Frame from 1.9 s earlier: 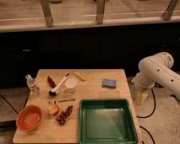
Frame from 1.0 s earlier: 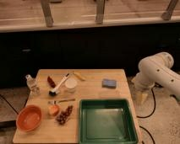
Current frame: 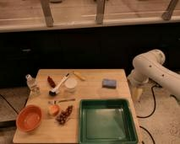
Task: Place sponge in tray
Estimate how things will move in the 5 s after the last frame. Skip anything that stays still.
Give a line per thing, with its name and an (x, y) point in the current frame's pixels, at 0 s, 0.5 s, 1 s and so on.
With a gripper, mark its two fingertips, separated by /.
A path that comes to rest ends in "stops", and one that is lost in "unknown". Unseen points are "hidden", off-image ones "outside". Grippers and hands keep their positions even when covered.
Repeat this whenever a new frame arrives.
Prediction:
robot's right gripper: (134, 99)/(128, 80) (131, 97)/(124, 79) (129, 95)/(122, 78) (125, 94)/(118, 78) (123, 94)/(115, 79) (121, 94)/(113, 79) (119, 94)/(112, 80) (118, 94)/(110, 80) (117, 94)/(110, 80) (117, 94)/(110, 80) (116, 94)/(110, 81)

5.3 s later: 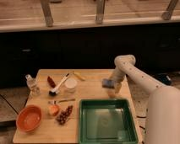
blue sponge: (109, 83) (109, 83) (109, 83) (109, 83) (109, 84) (109, 84) (109, 85) (109, 87) (110, 87) (111, 87) (111, 88)
robot's right gripper: (116, 94)/(110, 82) (115, 94)/(110, 82) (115, 94)/(109, 83) (114, 93)/(109, 84) (114, 93)/(109, 84) (113, 93)/(109, 84) (113, 92)/(109, 85) (112, 90)/(110, 87) (112, 90)/(111, 87) (113, 89)/(111, 87) (113, 88)/(112, 86)

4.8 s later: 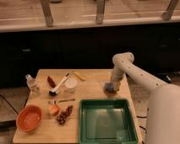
blue sponge: (111, 87) (112, 88) (112, 89) (112, 91) (113, 92) (112, 96) (112, 99) (111, 102) (110, 103) stops
robot's right gripper: (113, 88)/(112, 86) (114, 89)/(113, 87) (114, 90)/(113, 88) (114, 91)/(113, 90) (115, 94)/(114, 92) (115, 96)/(113, 95) (114, 99)/(113, 98) (113, 102)/(112, 100) (113, 104)/(112, 102) stops

